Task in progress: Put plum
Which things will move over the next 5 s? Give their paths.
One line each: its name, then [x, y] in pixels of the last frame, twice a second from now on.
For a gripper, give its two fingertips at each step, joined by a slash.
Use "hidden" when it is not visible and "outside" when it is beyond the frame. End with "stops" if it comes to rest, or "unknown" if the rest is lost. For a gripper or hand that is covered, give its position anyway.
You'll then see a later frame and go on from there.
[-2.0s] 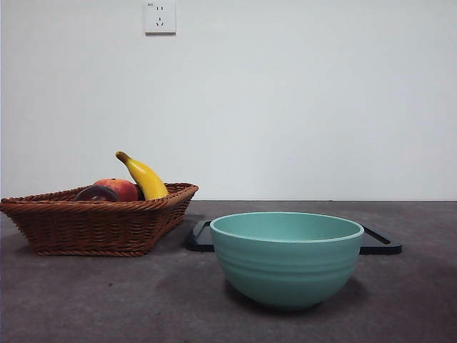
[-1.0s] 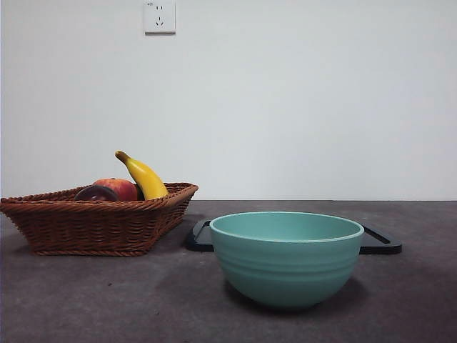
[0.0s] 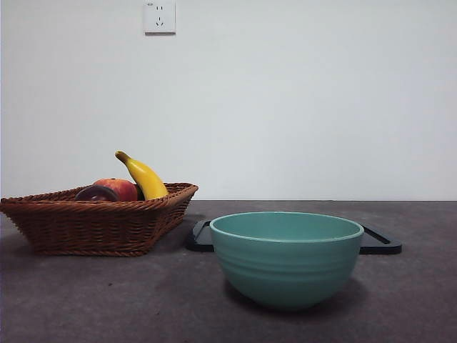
dark red plum: [98, 209] [98, 209] [98, 209] [98, 209] [98, 209] [98, 209] [97, 209] [96, 209] [101, 176] [181, 94] [265, 157]
left gripper: outside outside [4, 36]/[11, 31] [14, 46]/[31, 38] [41, 75]/[82, 58] [60, 142]/[112, 130] [70, 199]/[120, 194] [74, 216]/[120, 212] [85, 183]/[122, 178] [169, 115]/[209, 92] [248, 173]/[301, 159]
right gripper: outside outside [451, 6]/[456, 10] [450, 6]/[456, 18] [450, 6]/[456, 36] [450, 6]/[456, 43] stops

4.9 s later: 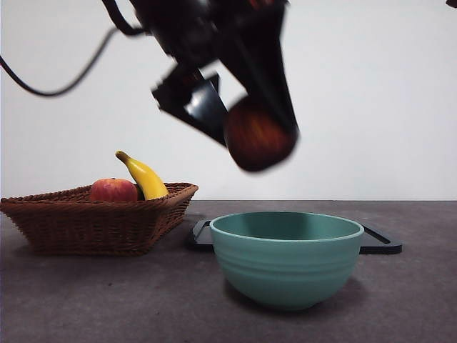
dark red plum: [260, 134] [286, 244] [290, 248] [293, 250] [293, 250] [293, 250] [293, 250] [293, 250] [293, 250] [294, 250] [281, 229]
teal bowl: [287, 259] [287, 259] [287, 259] [287, 259] [287, 259] [287, 259] [287, 259] [287, 259] [287, 259] [288, 259] [274, 237]
left gripper: [243, 154]/[296, 135] [267, 247]/[321, 250] [277, 217]/[334, 222] [240, 128]/[290, 124] outside [40, 70]/[26, 0] [32, 69]/[14, 0] stops
right gripper: [447, 5]/[456, 42] [447, 5]/[456, 42] [447, 5]/[456, 42] [447, 5]/[456, 42] [447, 5]/[456, 42] [442, 11]/[455, 49] [412, 42]/[446, 86] [345, 158]/[391, 176] [307, 223]/[345, 222] [315, 229]/[332, 226] [313, 213]/[324, 207]

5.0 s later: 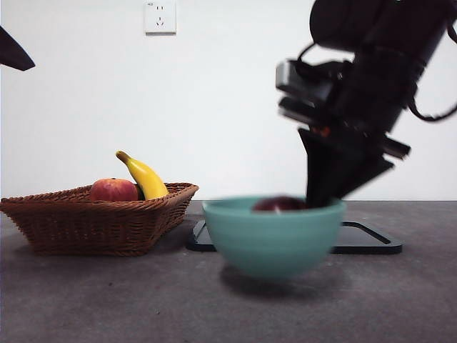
dark red plum: [281, 228] [287, 150] [285, 196] [283, 213] stops
teal bowl: [273, 237] [281, 155] [280, 200] [280, 217] stops
left gripper: [32, 68]/[13, 0] [34, 67]/[14, 0] [34, 67]/[14, 0] [34, 67]/[14, 0] [36, 66]/[17, 0] [45, 61]/[28, 0] [46, 61]/[30, 0] [55, 56]/[42, 0] [138, 47]/[153, 9] [226, 88]/[264, 62] [250, 160]/[287, 154]
right gripper: [313, 212]/[323, 206] [315, 141]/[326, 140] [312, 187]/[323, 185] [307, 178]/[329, 181] [339, 79]/[370, 90] [398, 34]/[430, 58] [419, 33]/[446, 67] [421, 34]/[447, 69] stops

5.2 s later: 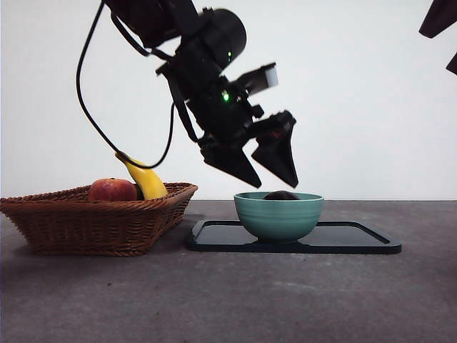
dark red plum: [282, 214] [282, 214] [282, 214] [280, 202] [247, 130] [170, 28] [94, 81] [95, 173] [103, 209] stops
left gripper: [259, 186]/[296, 187] [268, 204]/[300, 204] [272, 209]/[303, 209] [274, 192]/[297, 191] [235, 119]/[260, 114] [153, 21]/[180, 11] [75, 70]/[110, 67] [81, 162]/[114, 161] [87, 200]/[121, 203] [82, 177]/[122, 171] [96, 94]/[129, 64]
right gripper: [423, 35]/[449, 71] [423, 35]/[449, 71] [423, 35]/[449, 71] [423, 35]/[449, 71] [422, 35]/[448, 70] [420, 33]/[446, 69] [418, 32]/[445, 68] [418, 32]/[444, 68] [416, 31]/[442, 66] [411, 28]/[438, 63] [401, 21]/[428, 56]

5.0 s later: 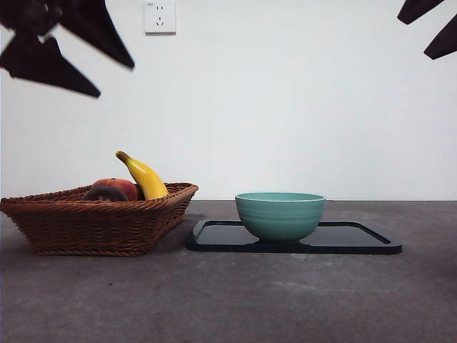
teal bowl: [281, 217] [281, 217] [281, 217] [281, 217] [281, 217] [282, 215] [294, 163] [298, 110] [290, 200] [289, 249] [286, 261]
left gripper: [99, 96]/[133, 67] [41, 47]/[46, 0] [39, 48]/[42, 0] stops
right gripper: [401, 21]/[428, 56] [401, 21]/[428, 56] [387, 38]/[418, 69] [348, 95]/[384, 114] [320, 163]/[352, 174] [312, 203]/[335, 209] [329, 154]/[340, 154] [337, 96]/[352, 97] [327, 178]/[343, 173] [321, 226]/[342, 219] [311, 235]/[344, 229]

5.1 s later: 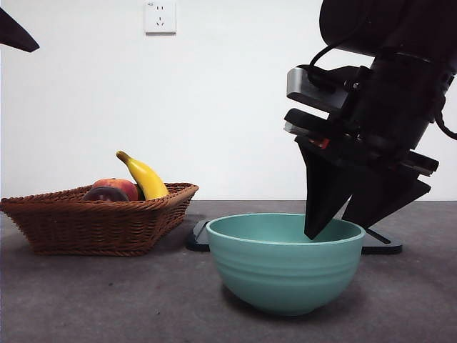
left gripper: [37, 49]/[39, 0] [36, 49]/[39, 0] [35, 50]/[37, 0] [32, 52]/[35, 0] [36, 36]/[41, 7] [40, 24]/[46, 13] [41, 22]/[46, 14] outside outside outside outside
right gripper: [309, 237]/[344, 232] [310, 126]/[342, 137] outside outside outside outside outside outside outside outside outside

